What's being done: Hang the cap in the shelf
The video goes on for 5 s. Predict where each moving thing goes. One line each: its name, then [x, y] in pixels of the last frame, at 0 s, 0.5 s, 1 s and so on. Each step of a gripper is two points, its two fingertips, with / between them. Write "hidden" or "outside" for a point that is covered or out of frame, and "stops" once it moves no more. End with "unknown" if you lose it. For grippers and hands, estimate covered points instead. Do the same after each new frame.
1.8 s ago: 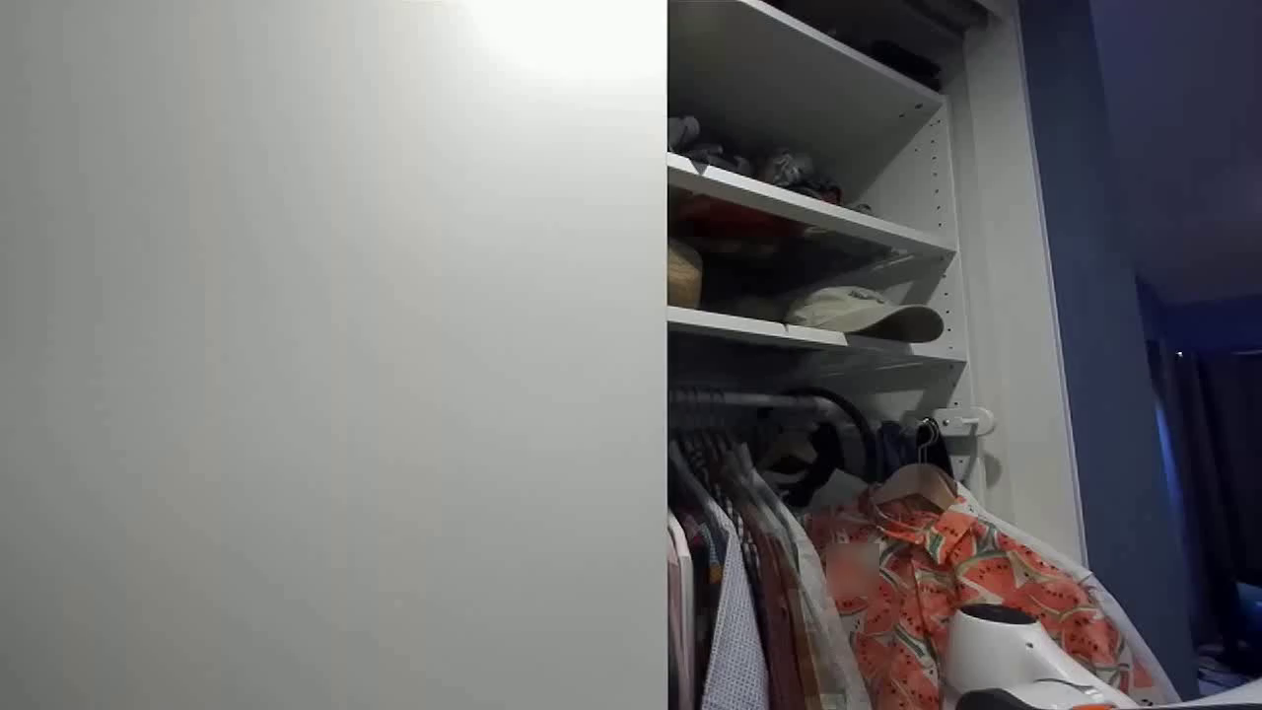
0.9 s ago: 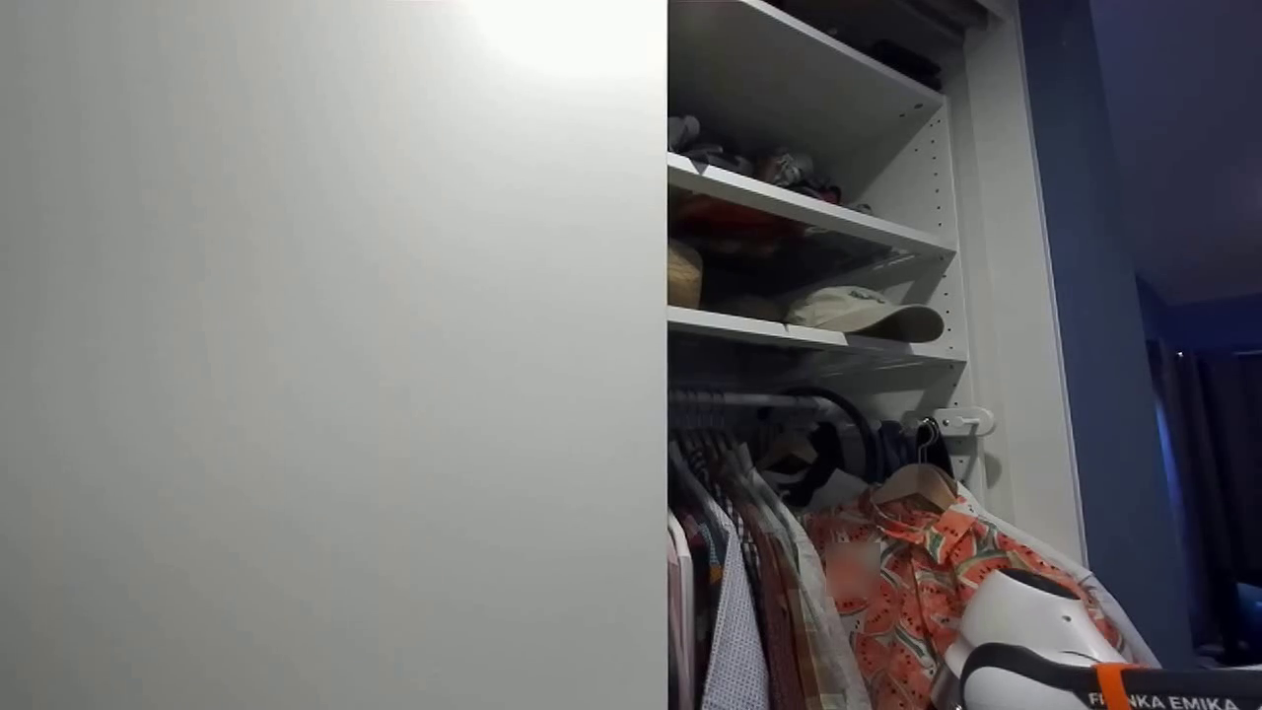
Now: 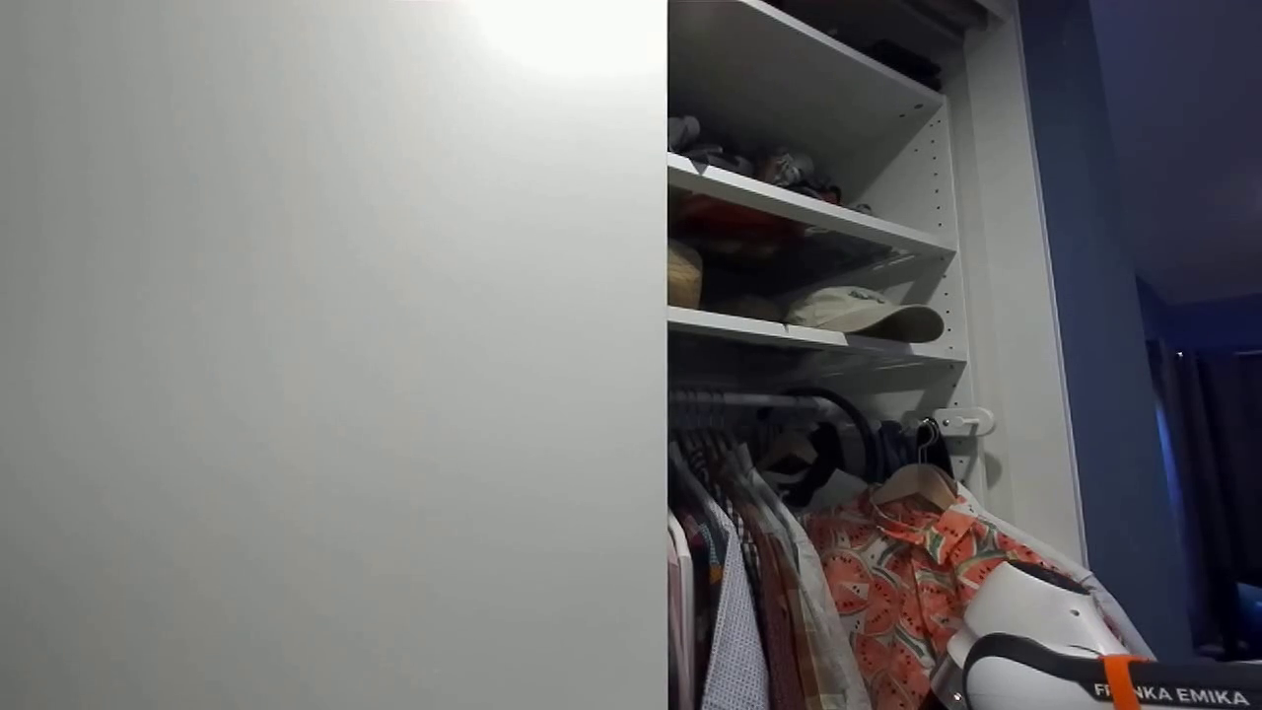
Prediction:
gripper: outside outside [947, 657]/[910, 625] [939, 643]/[903, 607] [941, 521]/[920, 470] [945, 489]/[930, 433] [954, 436]/[955, 373] [969, 332]/[1000, 262] [968, 278]/[1008, 208] [966, 278]/[1006, 208] [910, 307]/[935, 240]

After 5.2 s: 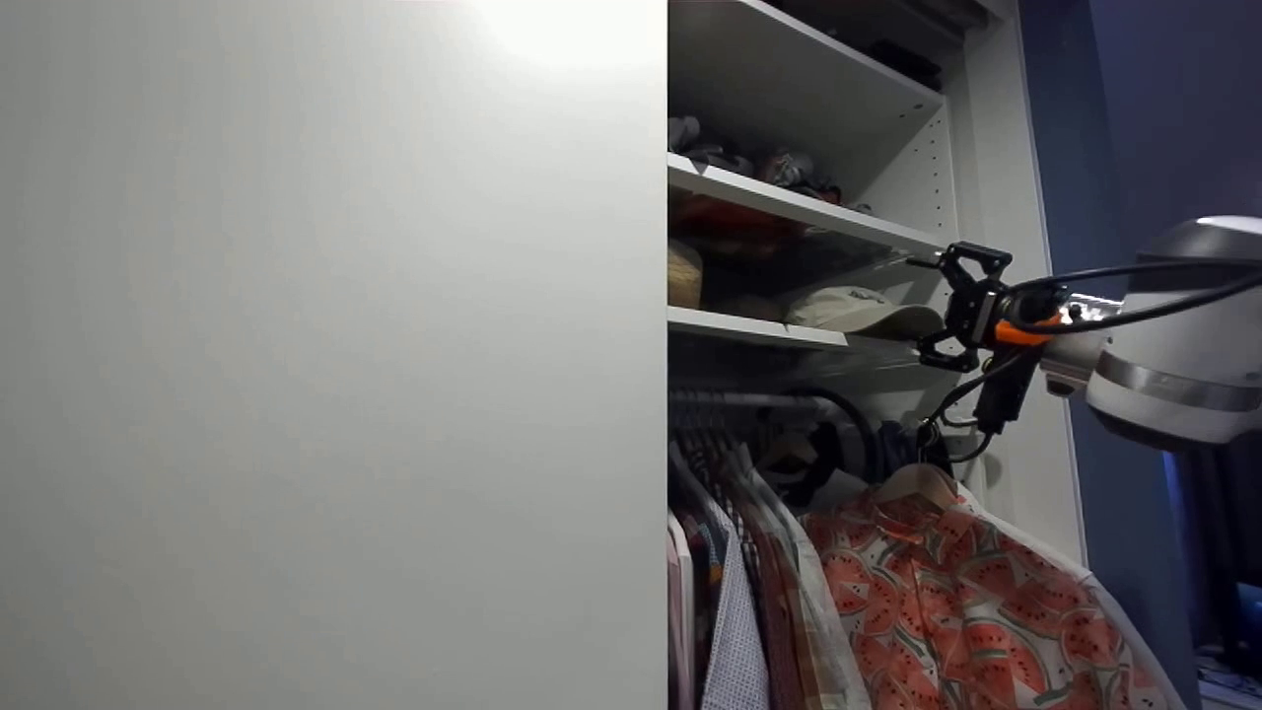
beige baseball cap: [862, 314] [862, 314] [862, 314] [862, 312] [864, 307] [870, 297] [876, 286] [894, 282] [924, 287] [949, 295] [971, 312]
gripper: [894, 329]/[908, 265] [905, 340]/[910, 278] [906, 336]/[912, 275] [890, 324]/[895, 281] [878, 315]/[879, 305] [894, 296]/[895, 293] [922, 277]/[923, 273] [925, 281]/[925, 278] [967, 294]/[968, 291] [1006, 303]/[1007, 299] [1009, 322]/[1010, 318]

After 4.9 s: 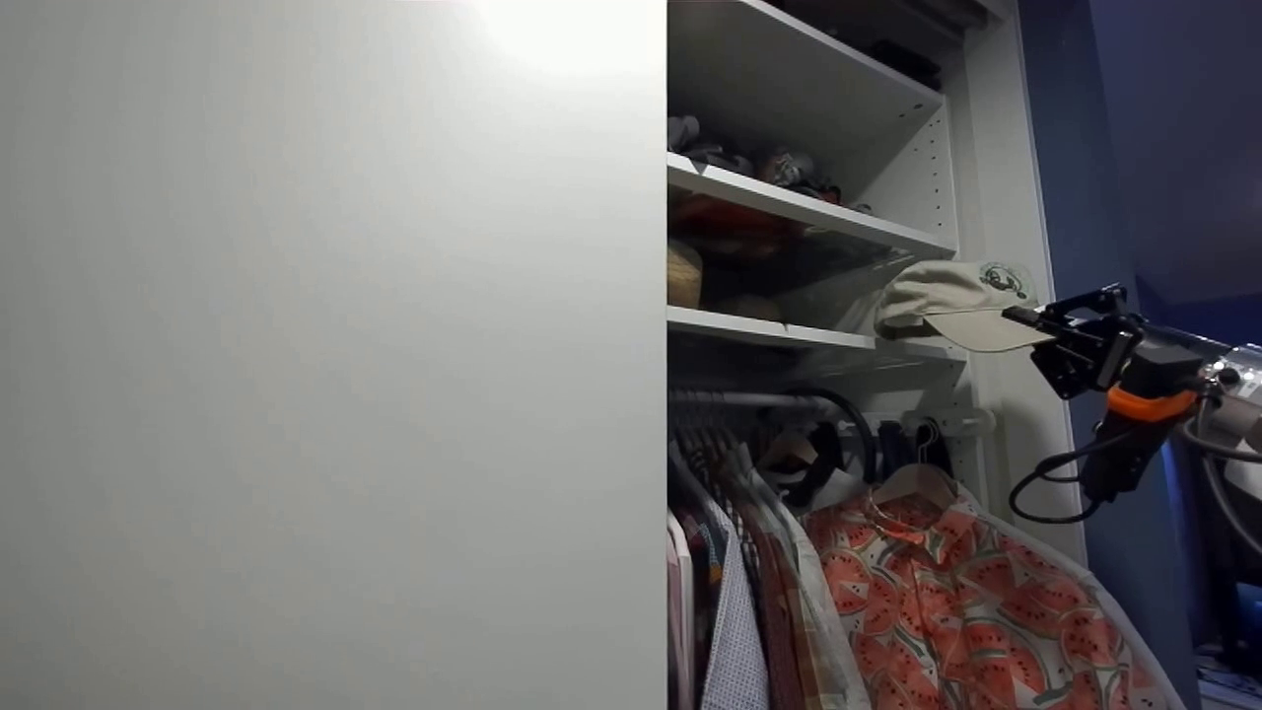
beige baseball cap: [962, 304] [996, 335] [990, 365] [971, 365] [965, 364] [974, 359] [981, 366] [985, 378] [983, 398] [982, 421] [989, 443]
gripper: [1007, 315]/[1008, 312] [1033, 350]/[1034, 347] [1033, 379]/[1034, 376] [1010, 371]/[1011, 368] [1005, 370]/[1005, 366] [1012, 366]/[1013, 362] [994, 377]/[994, 374] [1010, 389]/[1010, 385] [1015, 410]/[1015, 407] [1008, 434]/[1007, 431] [1027, 478]/[1015, 451]

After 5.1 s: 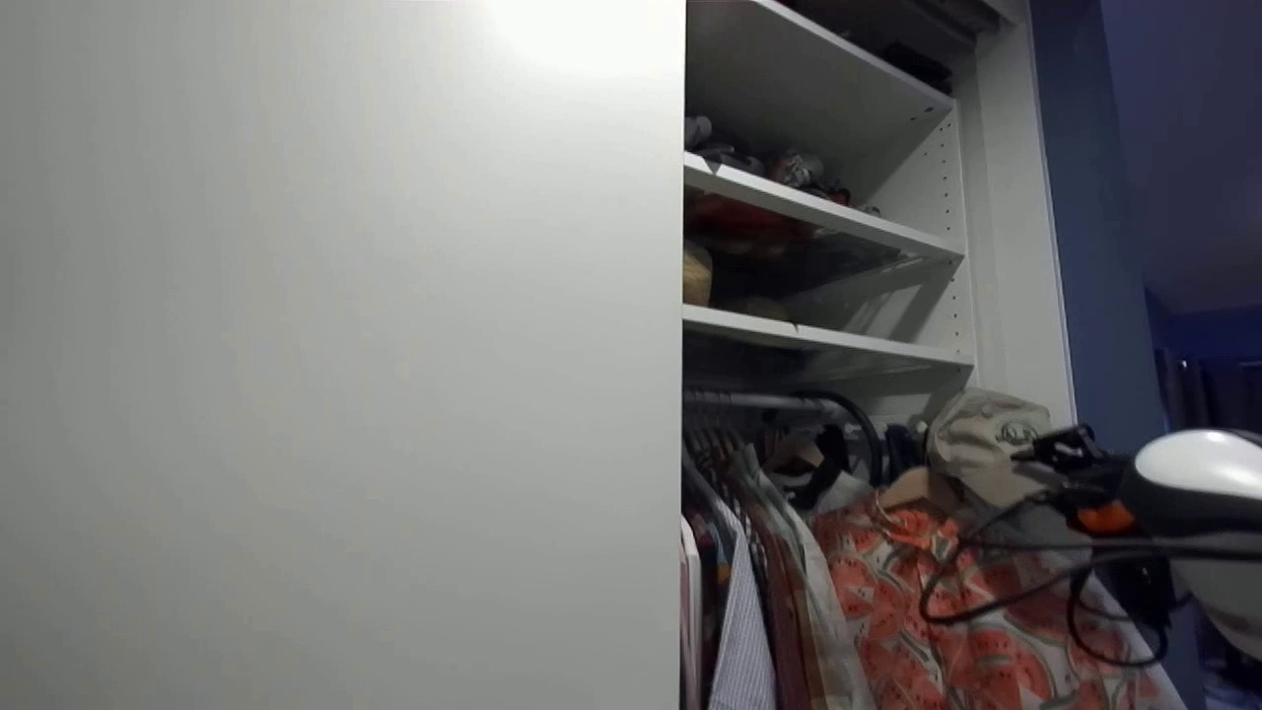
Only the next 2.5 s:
beige baseball cap: [992, 450] [996, 468] [1004, 480] [1007, 498] [999, 509] [994, 511]
gripper: [1024, 491]/[1008, 454] [1041, 526]/[1007, 463] [1061, 536]/[1020, 469] [1075, 551]/[1028, 483] [1110, 578]/[1050, 511] [1151, 547]/[1089, 479]

